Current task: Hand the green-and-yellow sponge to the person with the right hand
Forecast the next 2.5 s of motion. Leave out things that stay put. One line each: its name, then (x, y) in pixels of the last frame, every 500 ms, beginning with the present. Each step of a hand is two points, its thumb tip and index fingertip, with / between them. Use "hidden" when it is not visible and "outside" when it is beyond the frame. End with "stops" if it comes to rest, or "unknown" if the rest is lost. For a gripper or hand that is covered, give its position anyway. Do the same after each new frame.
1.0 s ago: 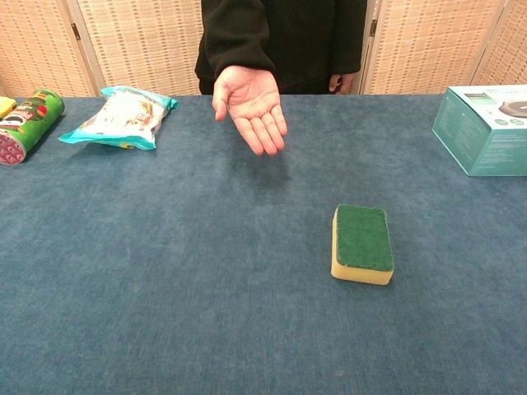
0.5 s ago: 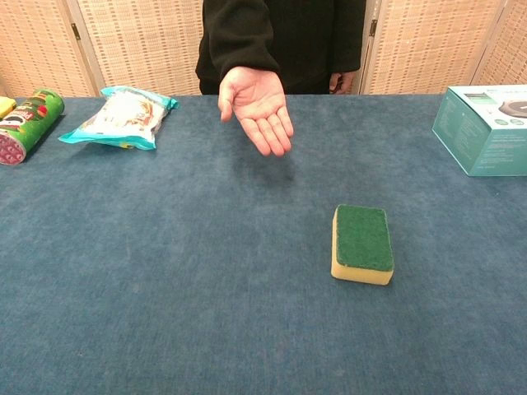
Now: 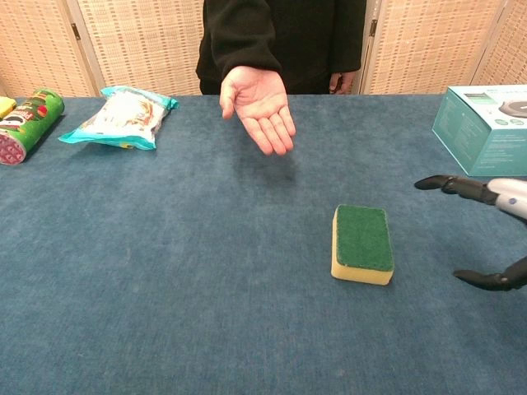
green-and-yellow sponge: (362, 244) (361, 244) (359, 208) (338, 87) (302, 91) (290, 91)
right robot hand: (454, 273)/(414, 185) (376, 274)/(349, 197) (371, 235)/(349, 173) (344, 110)/(336, 53) (305, 113)/(299, 48) (404, 143)/(384, 52)
human hand on the left: (226, 118)/(268, 154) (228, 115)/(273, 151) (221, 118)/(273, 154) (223, 120)/(277, 156) (230, 121)/(287, 146) (227, 118)/(290, 142)

